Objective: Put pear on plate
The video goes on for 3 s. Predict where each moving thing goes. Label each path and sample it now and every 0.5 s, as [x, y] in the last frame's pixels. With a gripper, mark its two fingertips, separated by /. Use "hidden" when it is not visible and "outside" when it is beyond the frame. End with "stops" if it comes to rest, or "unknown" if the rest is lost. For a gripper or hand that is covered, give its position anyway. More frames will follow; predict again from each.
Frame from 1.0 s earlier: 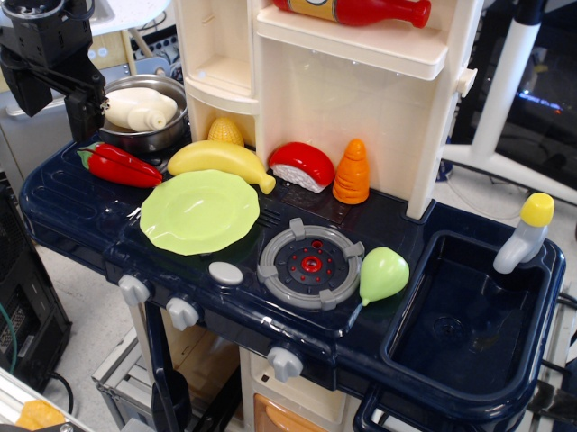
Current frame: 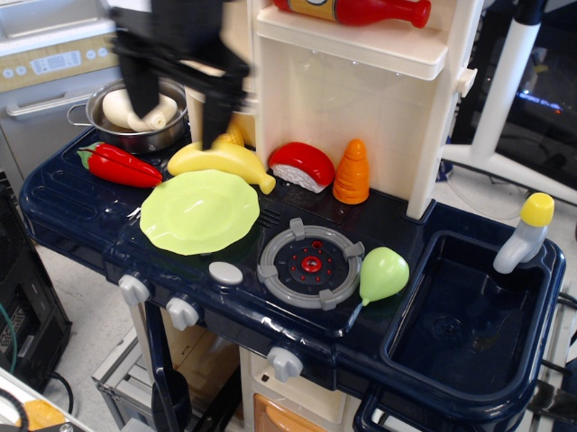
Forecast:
green toy pear: [383, 274] [383, 274] [383, 274] [383, 274] [383, 271] [305, 241] [193, 183]
black robot gripper: [142, 118]/[207, 149] [257, 163]/[326, 198] [346, 202]/[418, 238] [351, 255]/[426, 289] [352, 276]/[408, 295] [279, 245]/[329, 265] [173, 185]/[209, 207]

